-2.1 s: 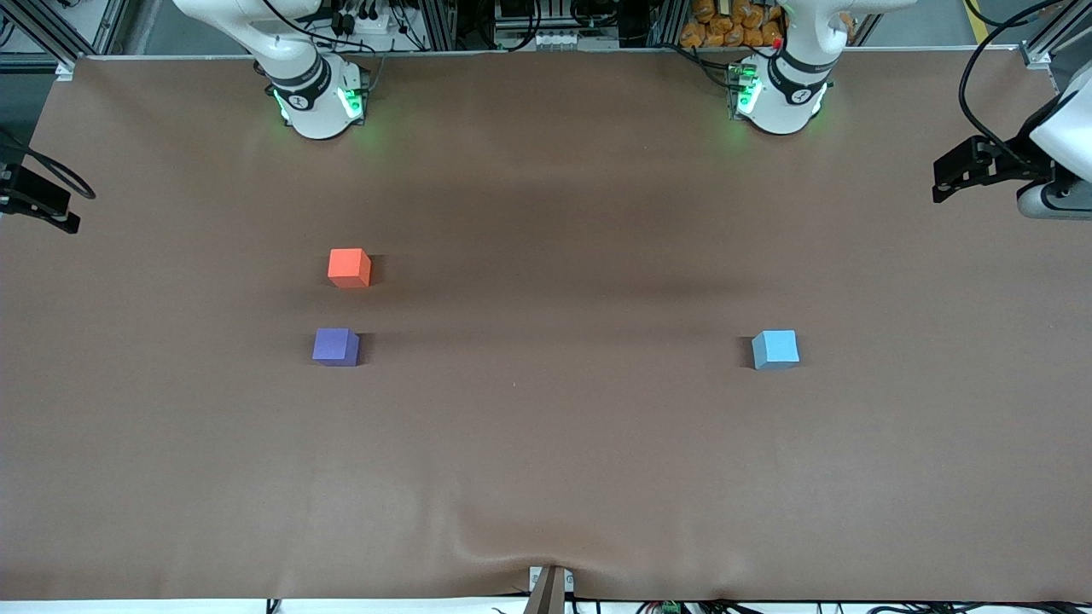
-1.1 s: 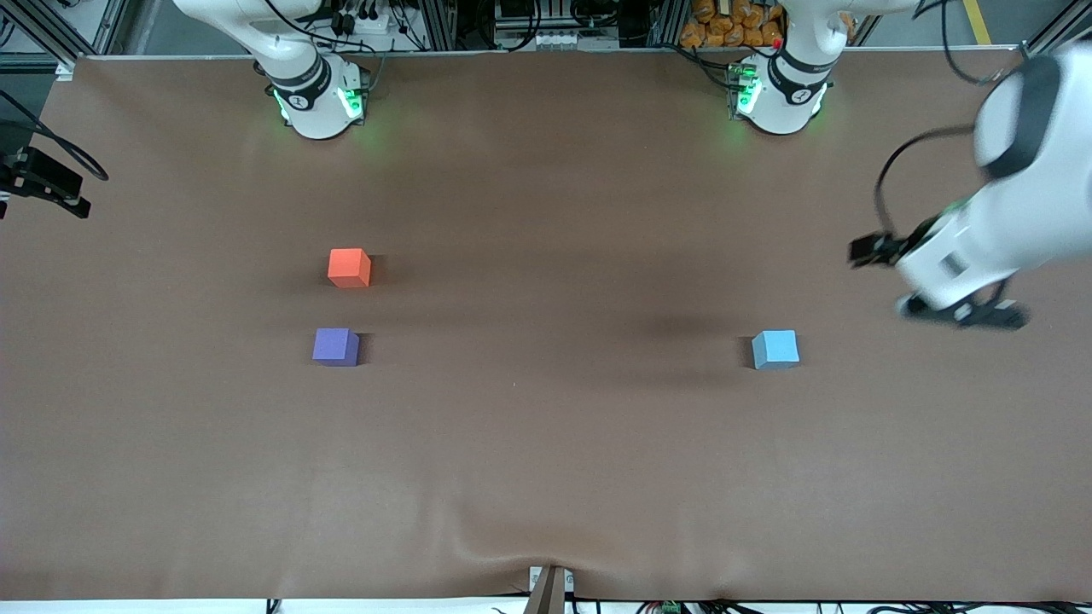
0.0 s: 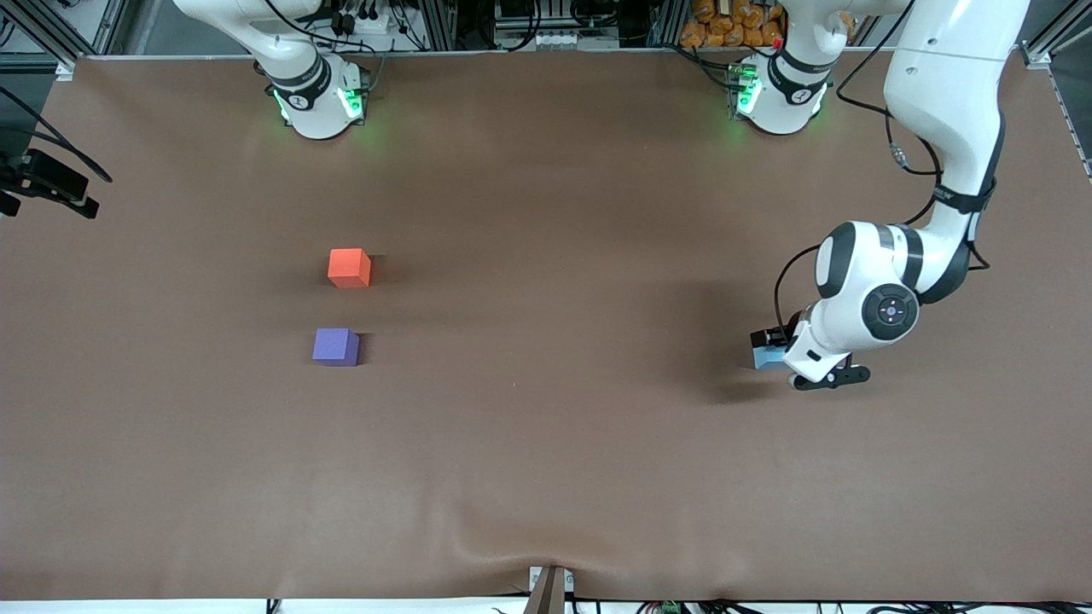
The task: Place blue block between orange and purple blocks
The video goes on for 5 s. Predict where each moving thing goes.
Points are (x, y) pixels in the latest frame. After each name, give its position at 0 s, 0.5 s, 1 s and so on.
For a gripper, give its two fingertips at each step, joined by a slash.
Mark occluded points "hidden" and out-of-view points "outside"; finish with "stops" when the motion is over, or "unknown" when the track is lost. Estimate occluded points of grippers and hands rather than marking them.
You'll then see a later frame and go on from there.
light blue block: (775, 350) (775, 350) hidden hidden (525, 270) (501, 280) stops
robot's left gripper: (761, 341)/(805, 334) (758, 350)/(793, 346) (732, 349)/(761, 349) (588, 285)/(617, 283) (496, 255)/(522, 254) (476, 264)/(516, 263) (550, 262)/(606, 254) (735, 309)/(795, 301) (868, 283)/(933, 280) (914, 237)/(985, 238) (924, 195)/(998, 193)
robot's right gripper: (19, 210)/(93, 212) (19, 209)/(92, 211) (19, 209)/(93, 211) (20, 208)/(93, 211) (22, 206)/(95, 209) (39, 217)/(109, 219) (91, 227)/(157, 226) (189, 228)/(248, 233) (359, 258)/(414, 268) (443, 277)/(491, 287) (463, 284)/(507, 292)

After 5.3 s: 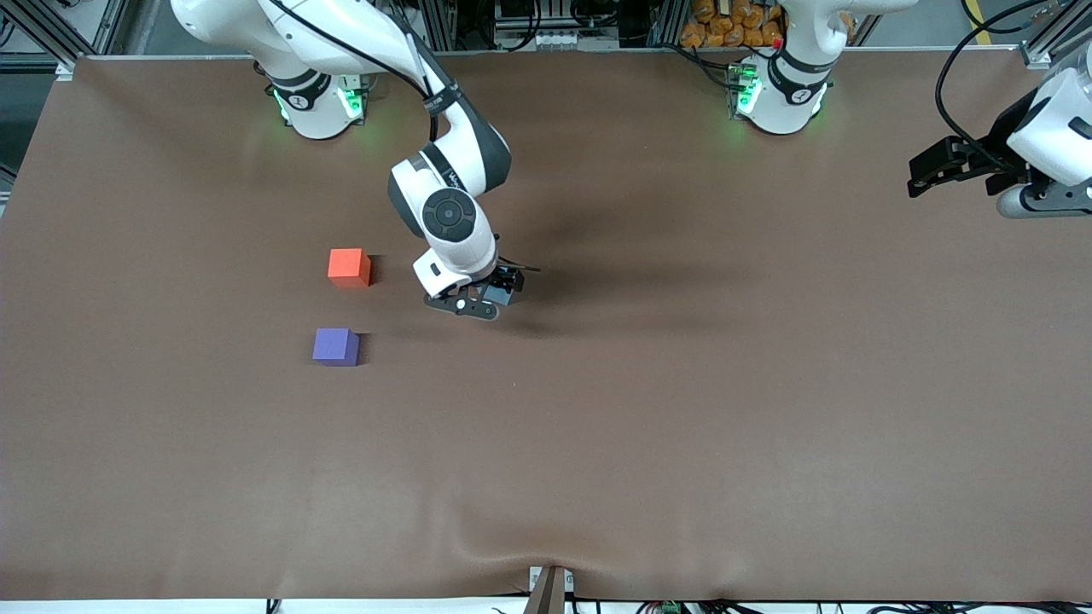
light blue block: (497, 281) (497, 281) (450, 281) (402, 280) (367, 283) (351, 291) (334, 299) (335, 301) stops
robot's left gripper: (913, 191)/(985, 188) (914, 186)/(985, 184) (915, 194)/(986, 191) (916, 200)/(988, 199) (918, 201)/(990, 200) (919, 207)/(991, 207) stops
robot's right gripper: (464, 280)/(508, 289) (473, 279)/(515, 290) (483, 282)/(508, 290) (432, 280)/(460, 287) (306, 294)/(335, 293) (292, 305)/(319, 304) (308, 305)/(334, 303) (323, 307)/(348, 305) stops

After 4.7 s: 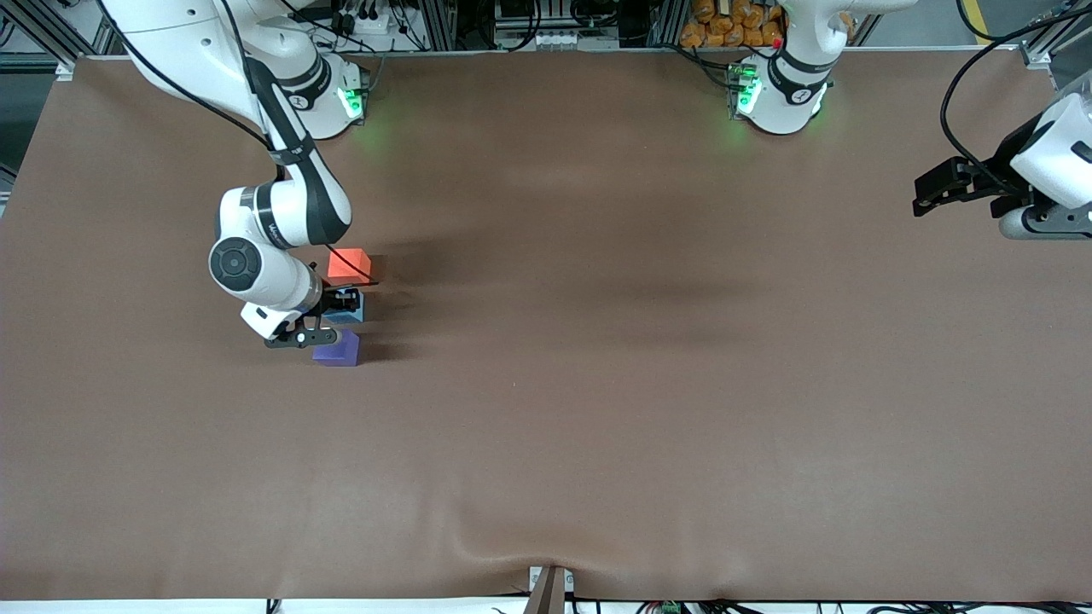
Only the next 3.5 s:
robot's right gripper: (326, 310)/(350, 308) (311, 309)/(354, 306) (269, 309)/(319, 307) (131, 301)/(189, 306) (45, 251)/(120, 257) (10, 211)/(92, 219) (9, 215)/(90, 222) (18, 217)/(98, 223)

